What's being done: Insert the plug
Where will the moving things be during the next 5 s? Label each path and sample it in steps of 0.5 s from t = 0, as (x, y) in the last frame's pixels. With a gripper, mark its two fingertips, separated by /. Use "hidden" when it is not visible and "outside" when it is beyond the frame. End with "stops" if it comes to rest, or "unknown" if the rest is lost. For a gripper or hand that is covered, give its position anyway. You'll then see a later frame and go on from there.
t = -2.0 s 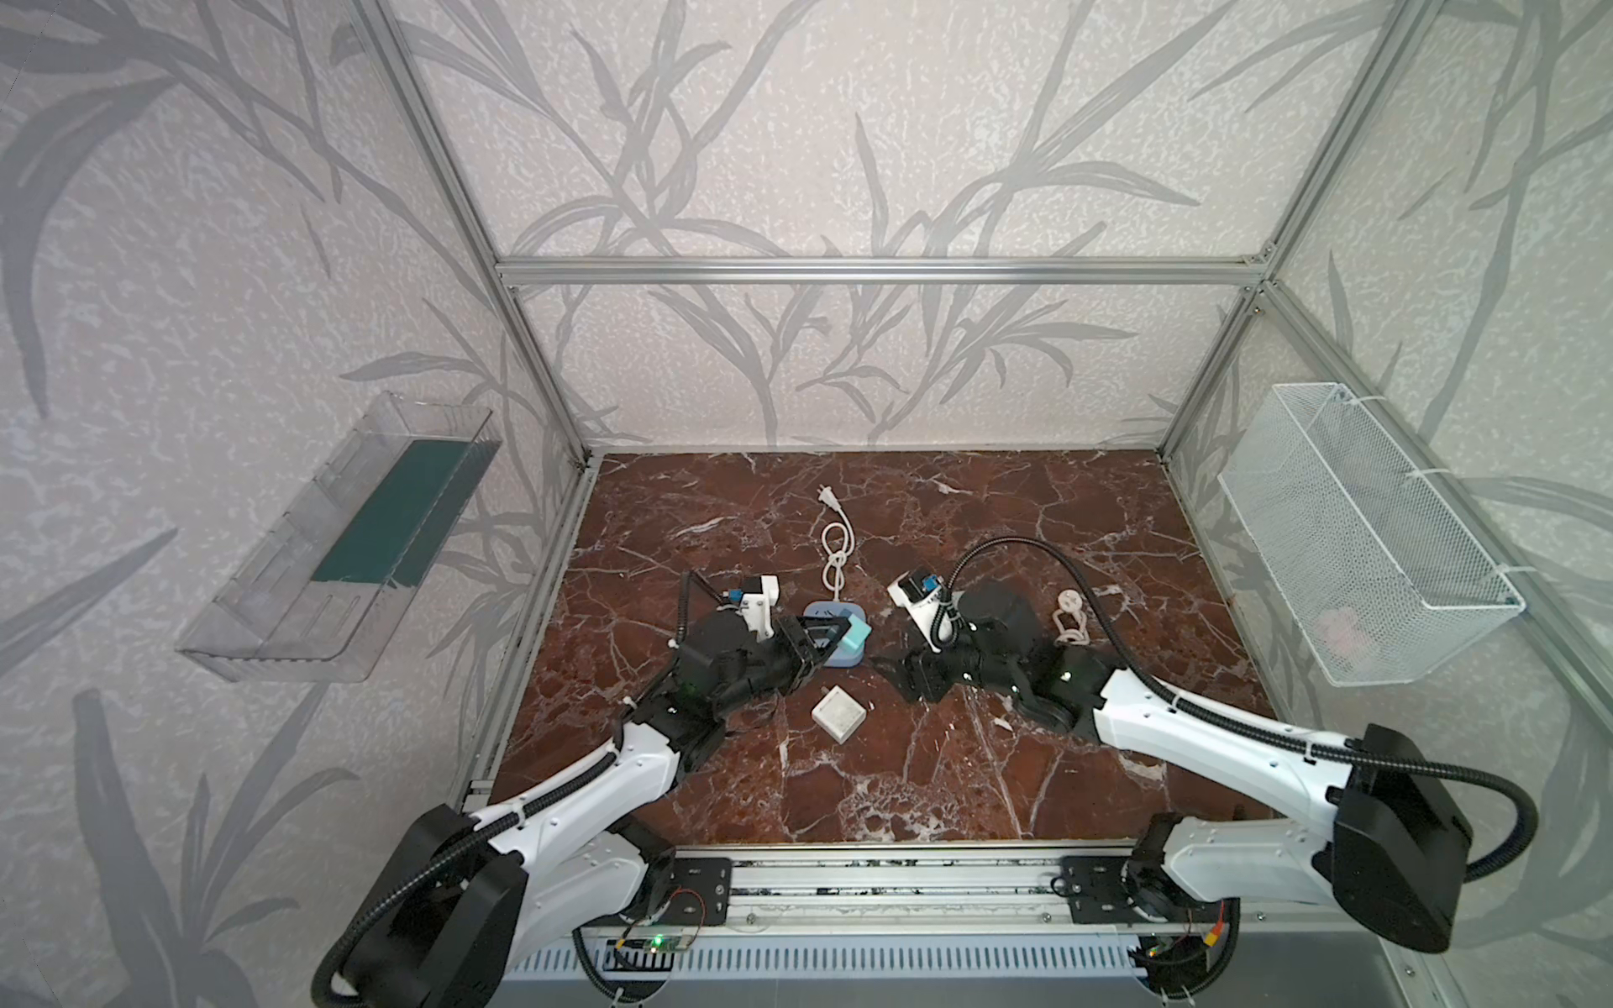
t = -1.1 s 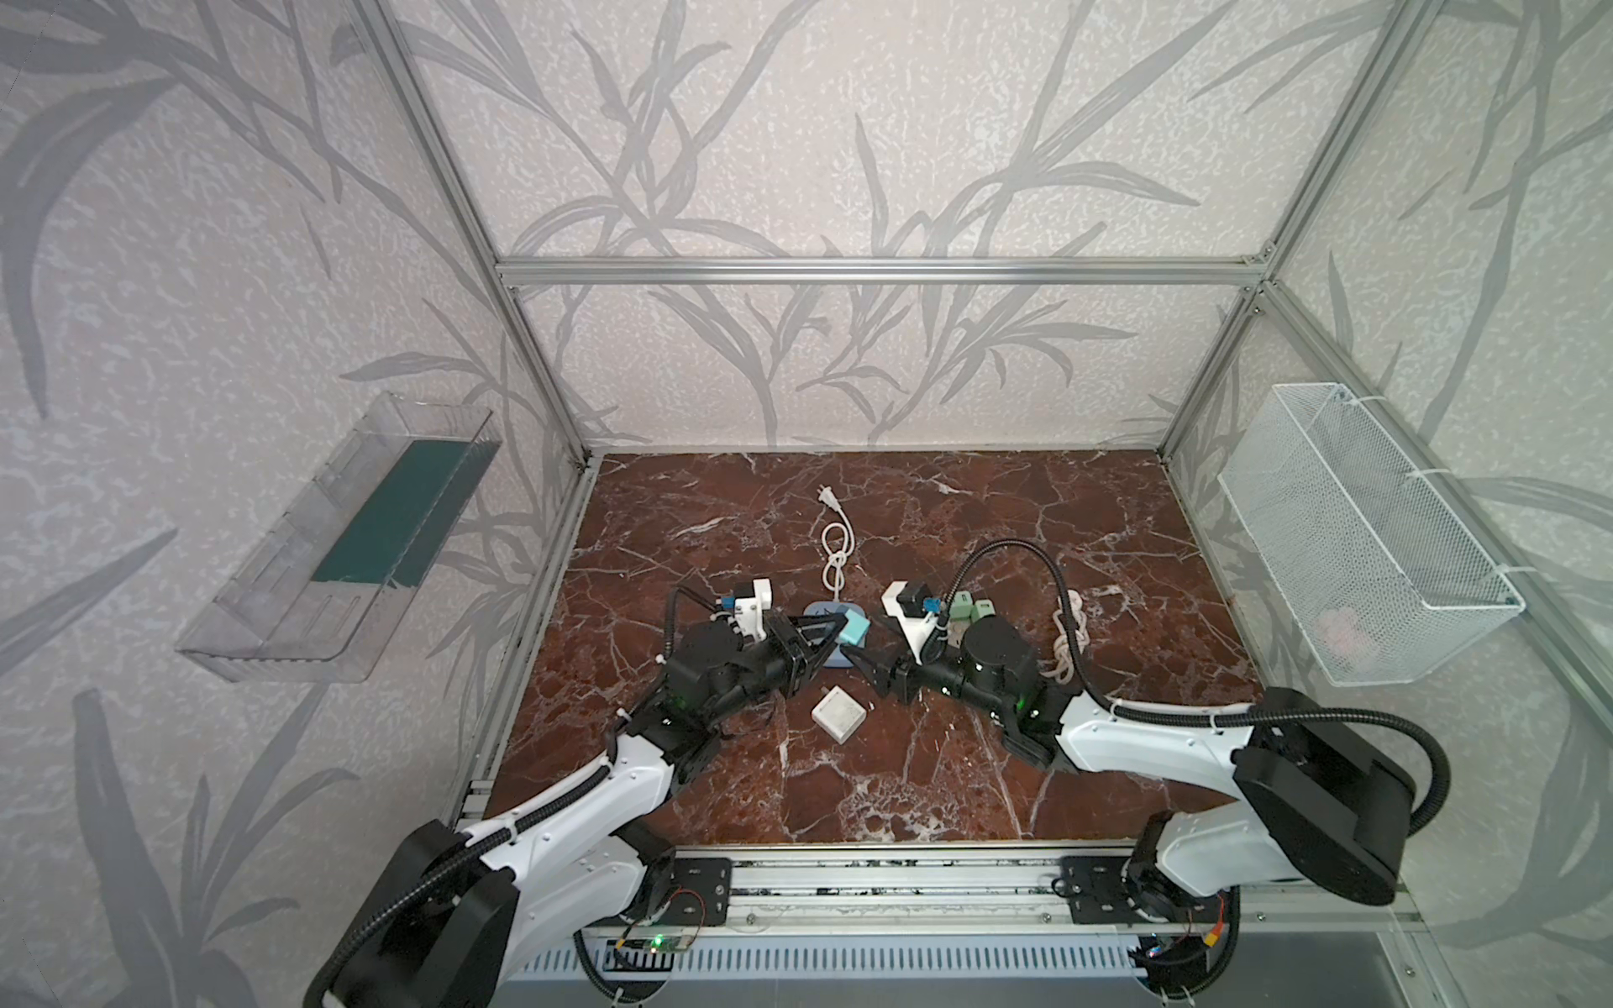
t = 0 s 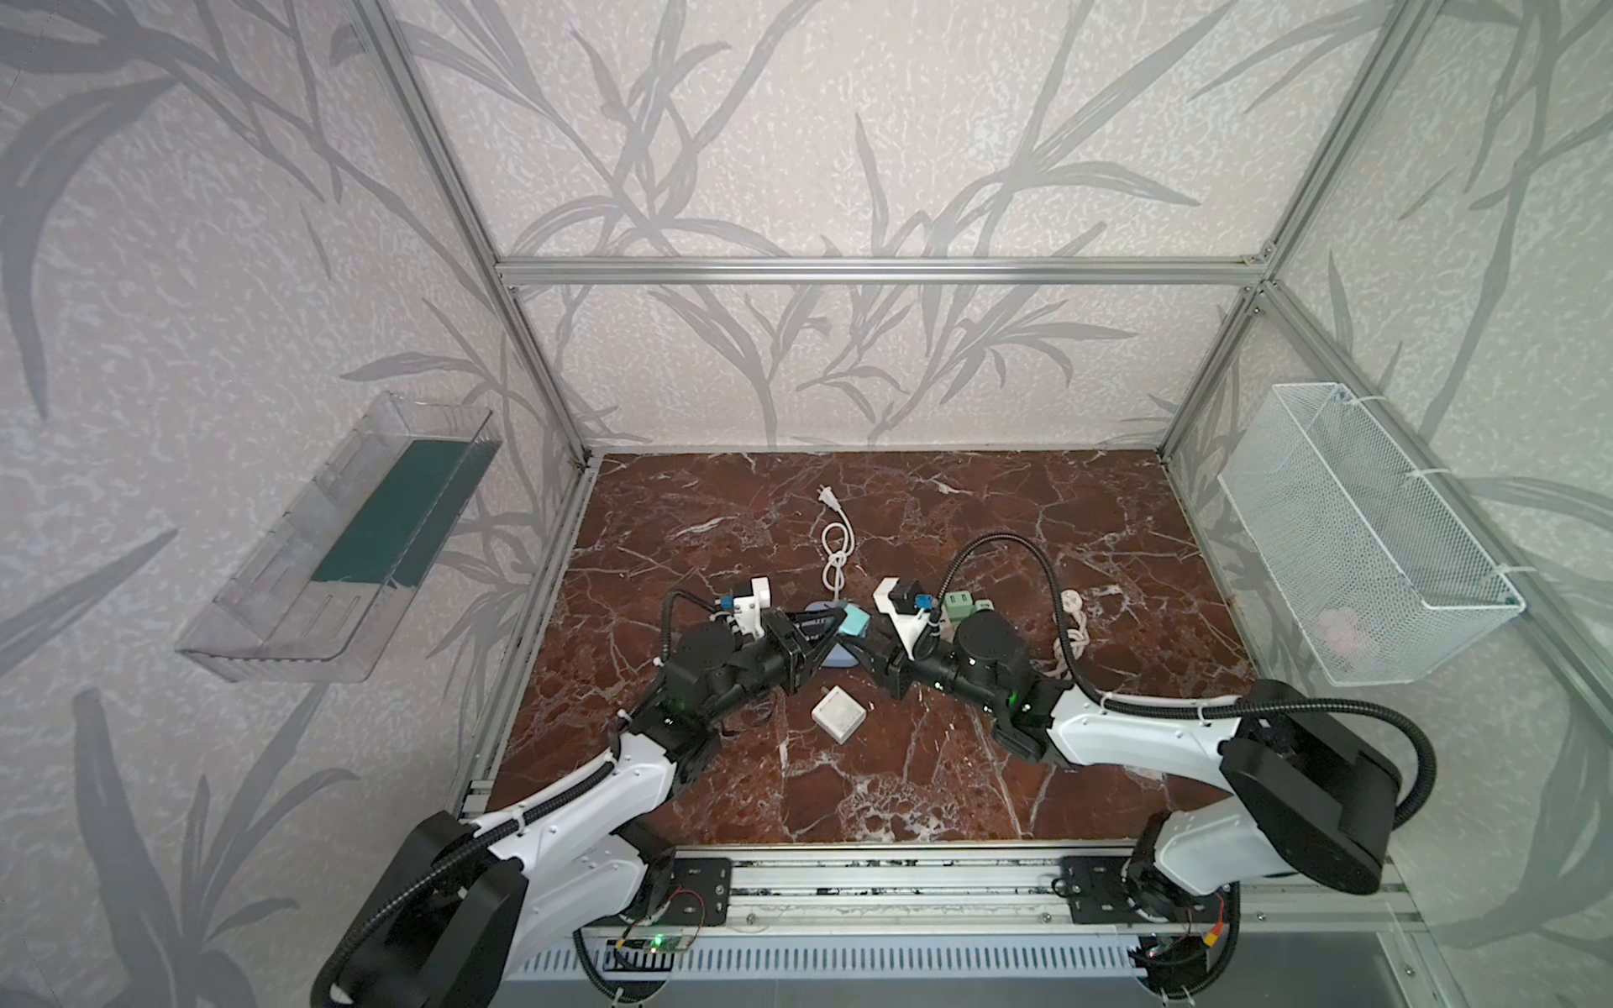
teal plug adapter: (854, 622) (831, 605) (808, 587) (821, 587) (829, 597) (829, 601) (829, 603) (829, 606) stops
left gripper: (844, 610)/(837, 635) (805, 602)/(797, 631) (767, 594)/(757, 626) (760, 609)/(750, 637) (762, 622)/(752, 648) (765, 627)/(755, 653) (766, 628)/(757, 654) stops
right gripper: (844, 635)/(867, 625) (824, 613)/(845, 612) (804, 591)/(822, 598) (810, 584)/(837, 589) (814, 592)/(847, 595) (814, 596)/(847, 598) (813, 598)/(847, 601) (811, 601)/(846, 604) stops

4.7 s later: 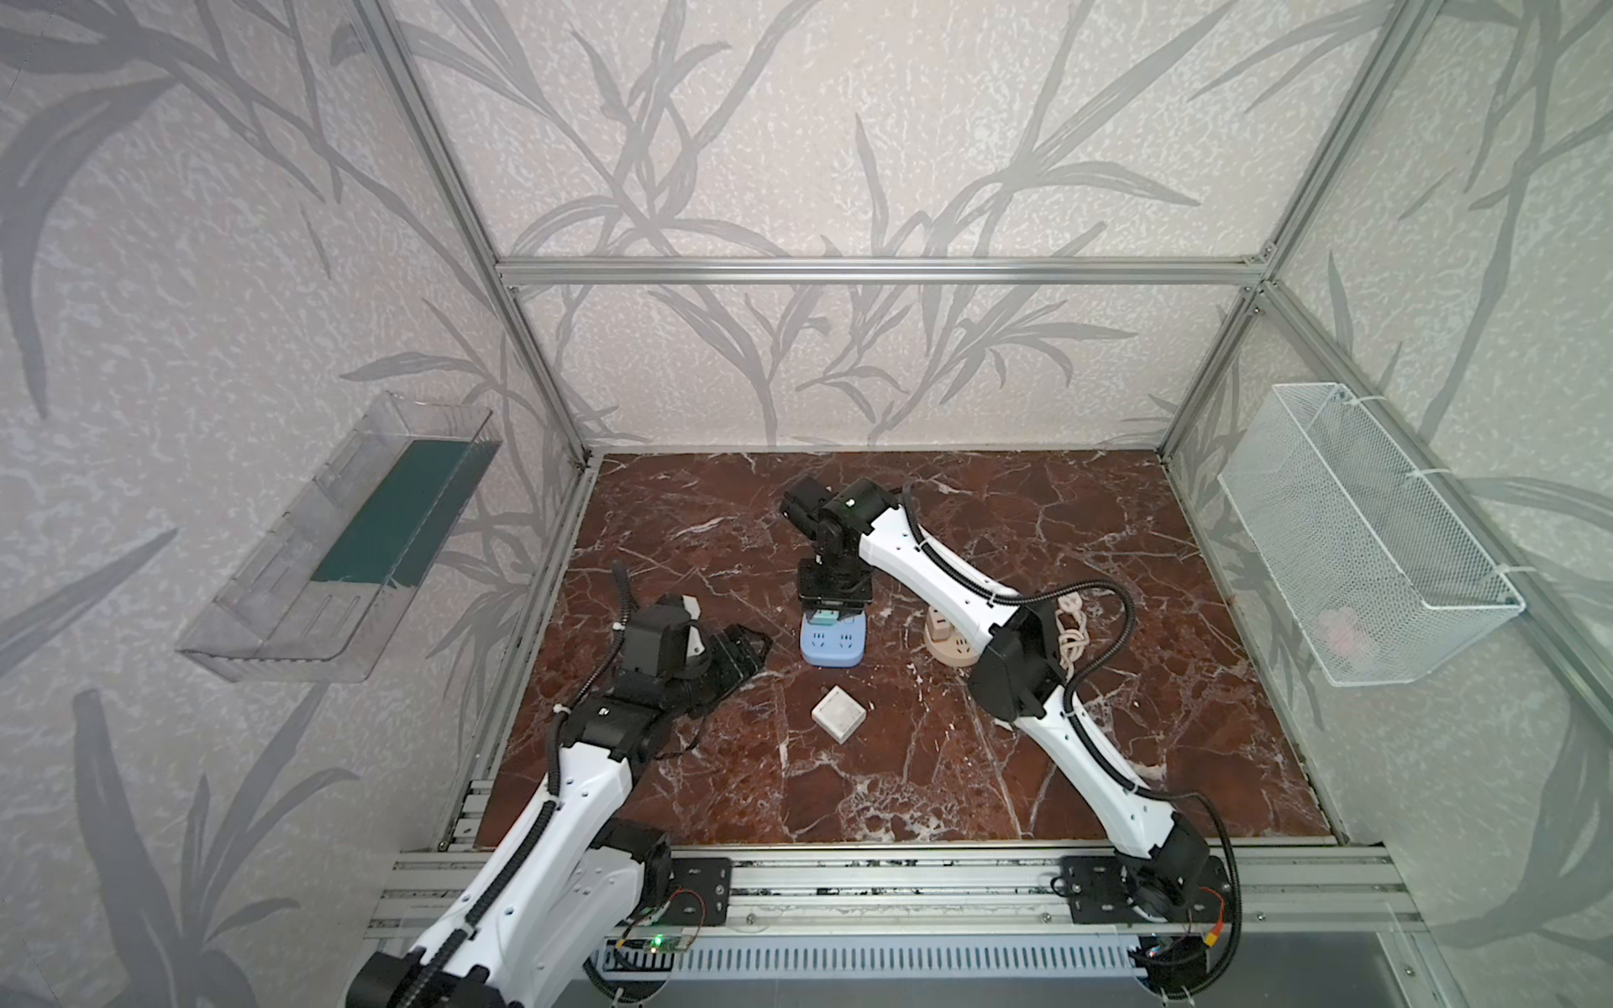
teal plug adapter: (827, 615) (827, 617) (827, 617) (828, 616) (835, 620) (862, 640) (854, 634) stops
blue power strip: (834, 633) (834, 635) (834, 635) (834, 634) (842, 639) (875, 663) (866, 656) stops
right gripper: (809, 610)/(844, 612) (812, 612)/(844, 615) (812, 612)/(844, 615) (812, 611)/(846, 613) (818, 615)/(853, 617) (847, 638)/(880, 635) (838, 631)/(871, 629) stops

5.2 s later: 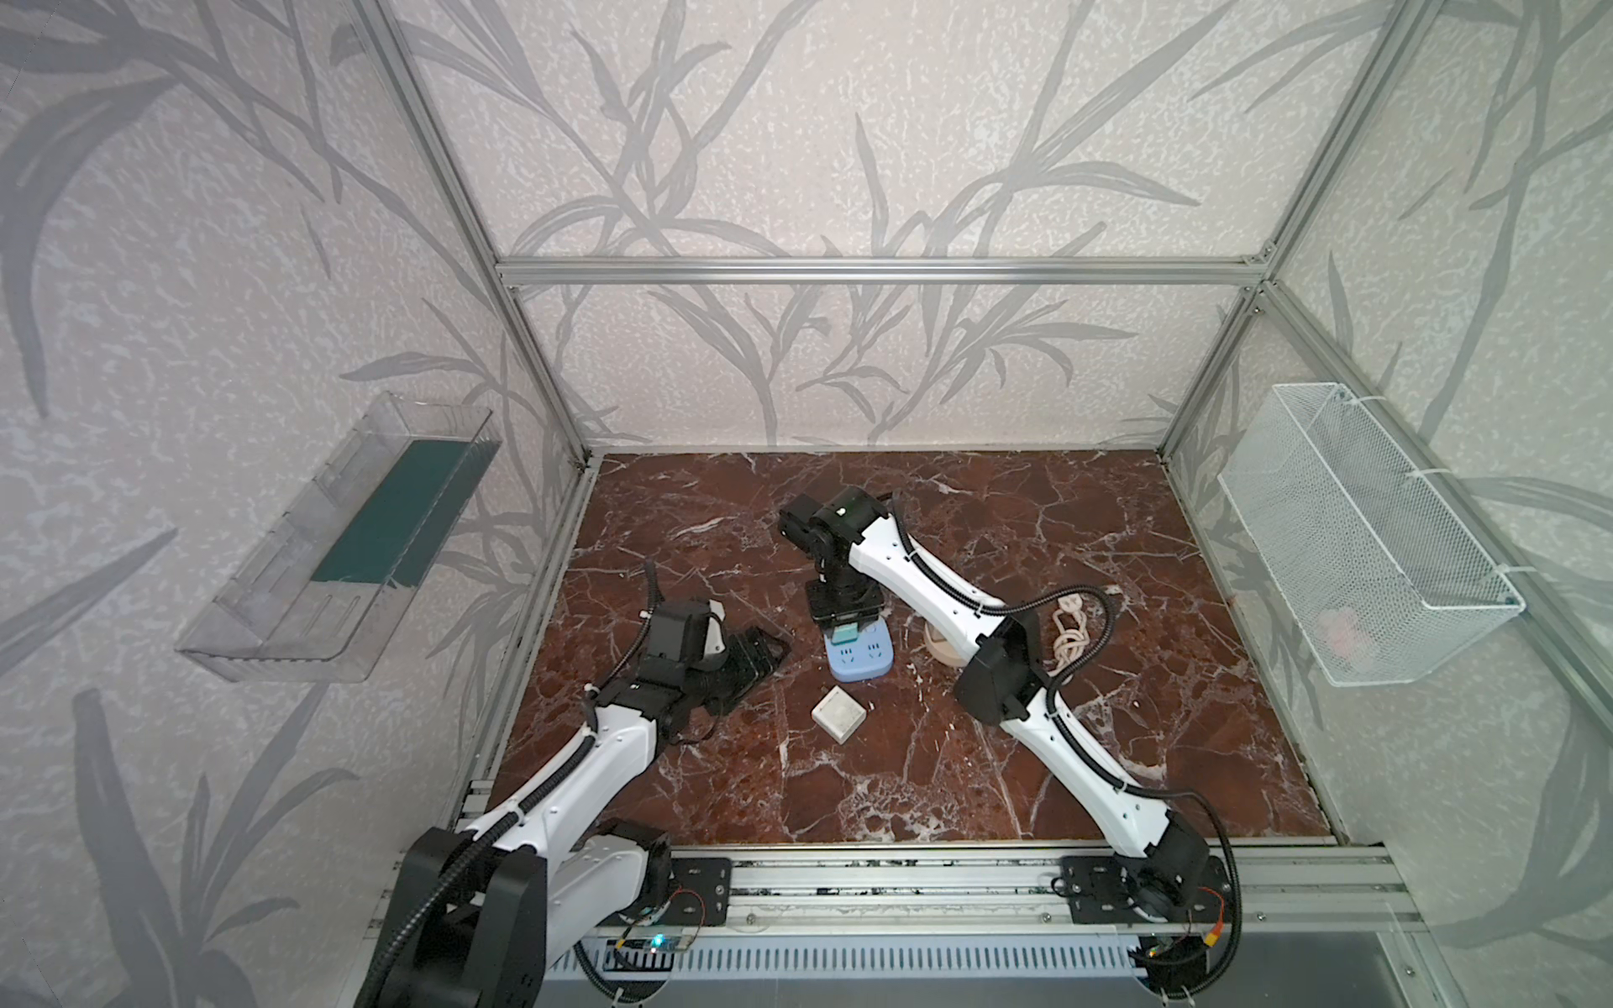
right gripper: (827, 630)/(862, 622) (830, 629)/(863, 621) (831, 631)/(864, 624) (829, 635)/(868, 626) (835, 642)/(877, 639) (858, 654)/(890, 669) (880, 665)/(902, 698) (861, 698)/(883, 726) (843, 722)/(866, 728) (833, 728)/(856, 705) (828, 726)/(853, 704)

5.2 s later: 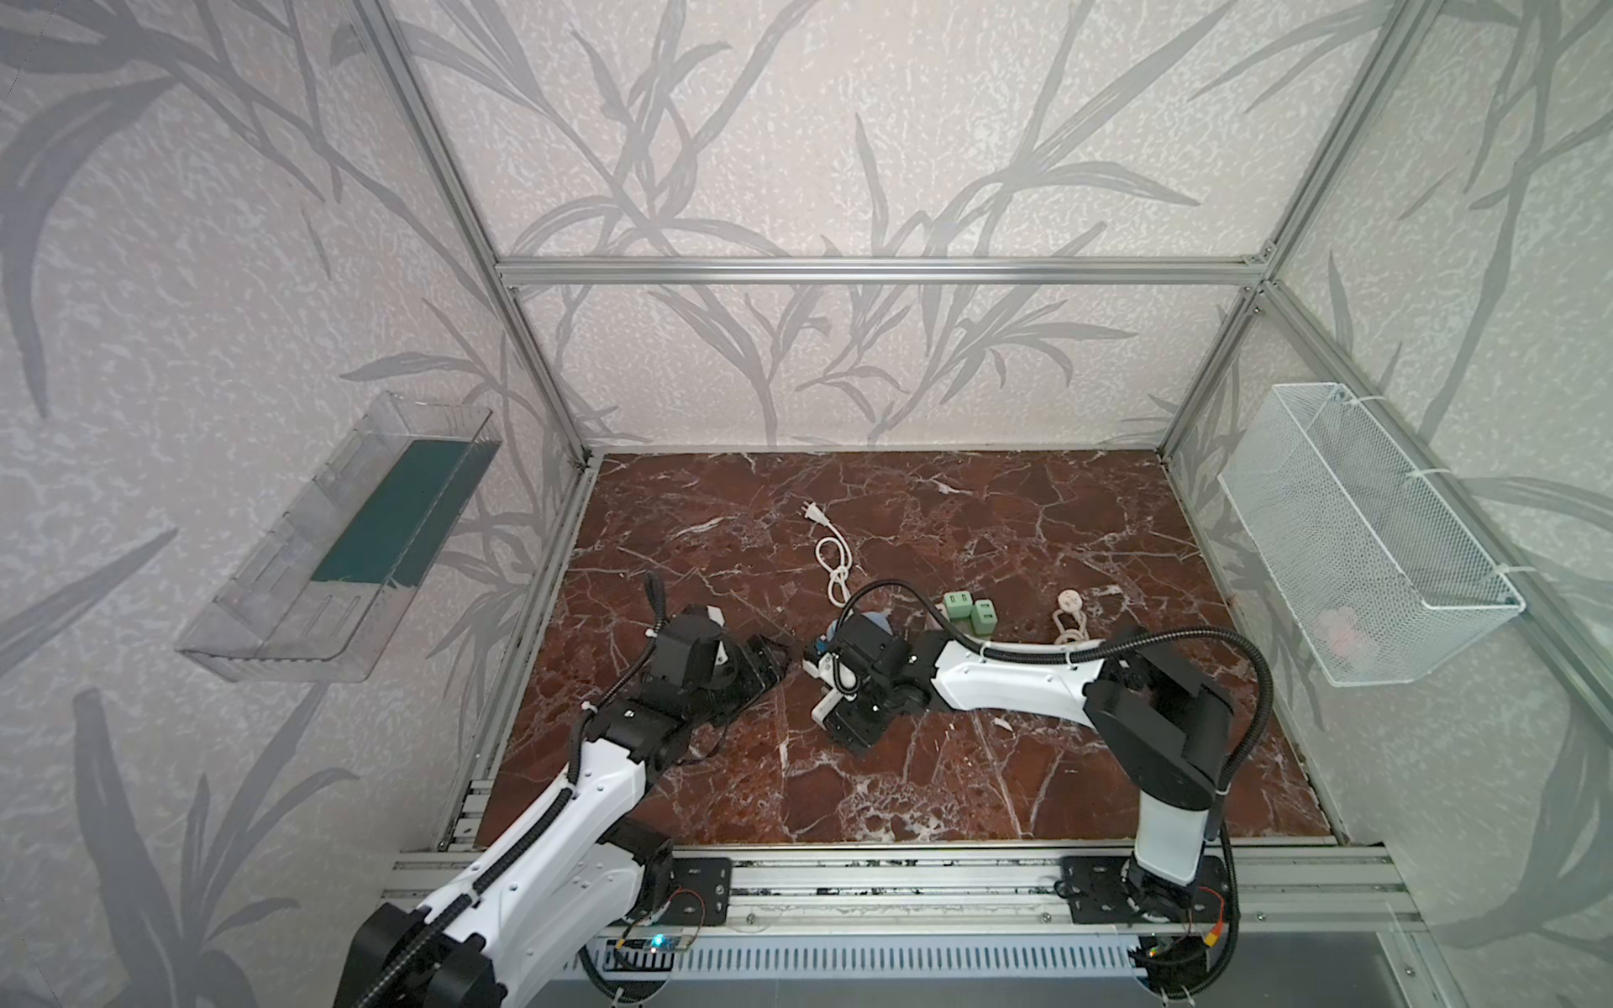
white plug adapter: (839, 713) (838, 712) (841, 706) (852, 693) (864, 675) (867, 662) (862, 659) (848, 655) stops
left gripper: (789, 650)/(781, 670) (789, 652)/(781, 672) (790, 653)/(783, 673) (795, 647)/(788, 670) (801, 638)/(794, 665) (831, 637)/(814, 669) (845, 631)/(829, 661) stops
right gripper: (827, 726)/(852, 703) (827, 724)/(852, 702) (833, 719)/(856, 696) (845, 706)/(867, 683) (859, 690)/(880, 665) (862, 680)/(882, 654) (858, 676)/(877, 651) (846, 672)/(863, 646) (834, 668)/(852, 643) (840, 666)/(856, 639) (858, 619)/(879, 634)

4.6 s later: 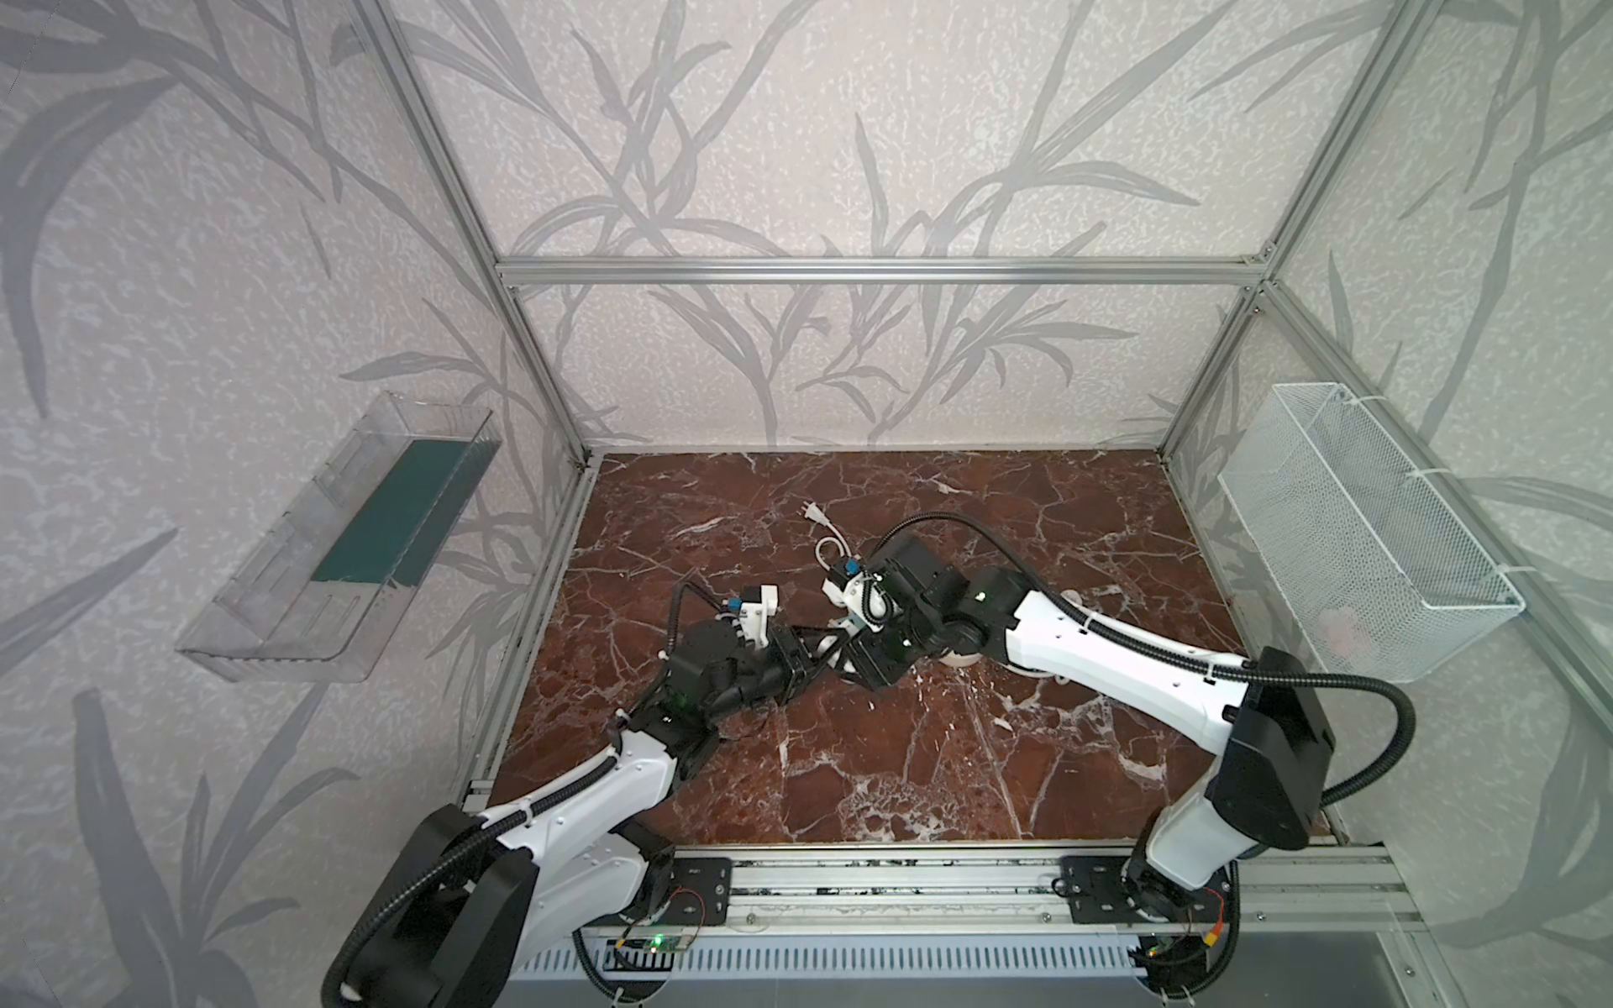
white plug adapter: (842, 650) (844, 648) (815, 608) (812, 583) (820, 575) (824, 567) (832, 565) (863, 586) (898, 617) (901, 629) (894, 633)
left gripper: (844, 633)/(829, 658) (842, 633)/(829, 658) (806, 595)/(802, 620) (799, 570)/(797, 597) (808, 562)/(805, 592) (809, 554)/(809, 584) (792, 551)/(797, 577) (779, 552)/(786, 584) (782, 581)/(789, 621) (788, 613)/(794, 653) (793, 621)/(798, 663)
right gripper: (842, 665)/(857, 638) (862, 607)/(885, 633) (878, 573)/(888, 593) (864, 569)/(871, 585) (838, 569)/(845, 586) (824, 563)/(832, 581) (831, 562)/(839, 580) (863, 582)/(870, 600) (896, 607)/(904, 629) (896, 618)/(907, 642) (885, 624)/(899, 647)

